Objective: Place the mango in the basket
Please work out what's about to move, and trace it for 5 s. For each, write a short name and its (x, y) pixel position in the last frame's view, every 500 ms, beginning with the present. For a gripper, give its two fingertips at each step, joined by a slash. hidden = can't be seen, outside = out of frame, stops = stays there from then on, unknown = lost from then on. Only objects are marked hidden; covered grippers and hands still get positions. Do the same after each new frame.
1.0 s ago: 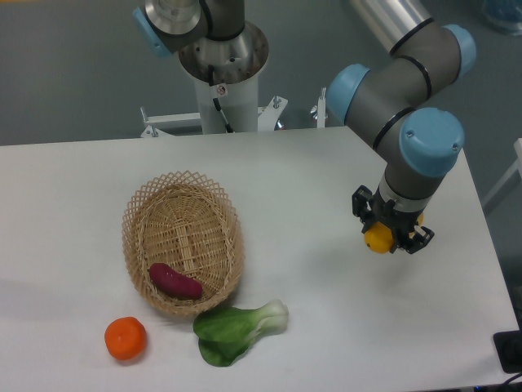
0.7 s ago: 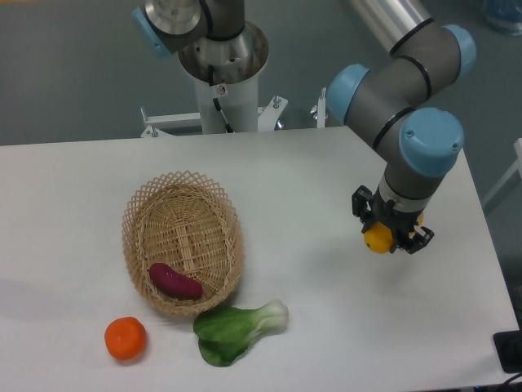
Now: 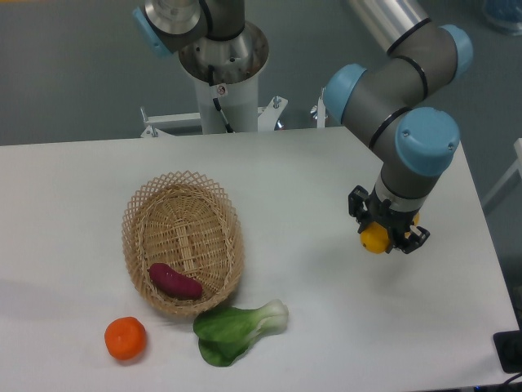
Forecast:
yellow mango: (389, 230) (378, 234) (298, 250) (217, 236) (181, 231) stops
gripper: (390, 249)/(364, 231) (381, 252)/(355, 234) (303, 272)/(278, 254) (208, 254)/(189, 234) (170, 252)/(154, 231) (173, 245)/(157, 223) (185, 251)/(158, 221) (269, 252)/(238, 222) (332, 242)/(302, 210) (362, 238)/(330, 206) (359, 238)/(327, 207)

